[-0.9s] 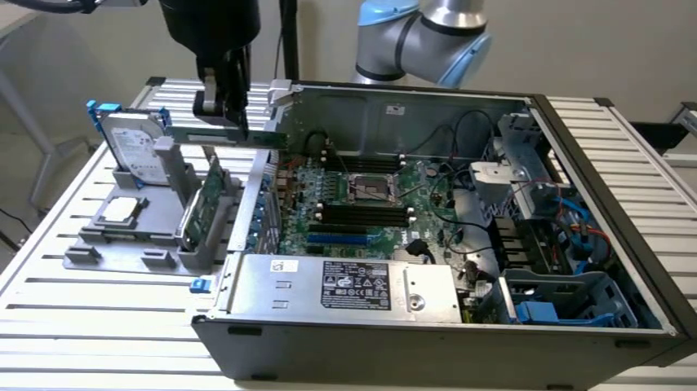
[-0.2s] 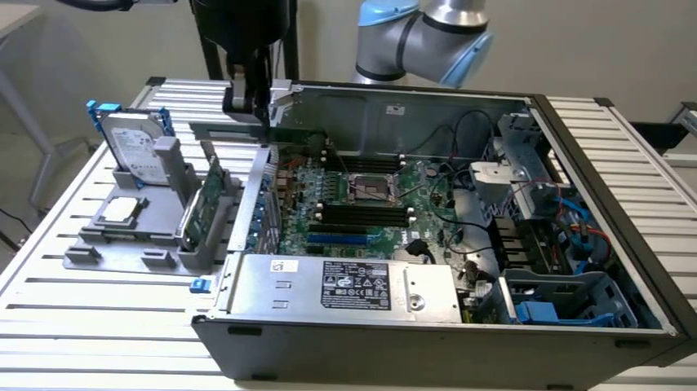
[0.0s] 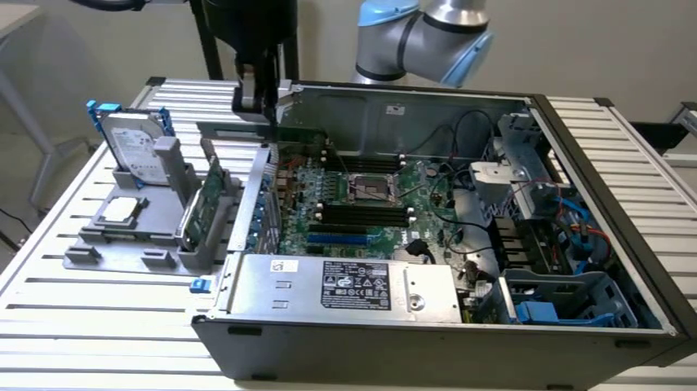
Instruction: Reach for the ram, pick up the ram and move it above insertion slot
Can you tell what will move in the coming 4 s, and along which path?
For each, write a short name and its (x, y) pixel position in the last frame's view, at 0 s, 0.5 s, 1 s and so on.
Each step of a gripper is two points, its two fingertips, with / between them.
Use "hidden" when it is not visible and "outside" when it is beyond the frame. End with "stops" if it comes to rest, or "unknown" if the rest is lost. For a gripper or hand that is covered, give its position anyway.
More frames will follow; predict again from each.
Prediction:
green RAM module: (257, 134) (276, 132) (296, 131) (316, 131) (332, 130) (346, 128) (357, 124) (369, 123) (377, 123)
gripper: (272, 133)/(272, 135) (291, 132)/(291, 134) (311, 132)/(311, 134) (331, 132)/(331, 134) (348, 131)/(349, 133) (361, 129)/(361, 131) (371, 125)/(371, 127) (385, 122)/(385, 124) (392, 122)/(393, 124)

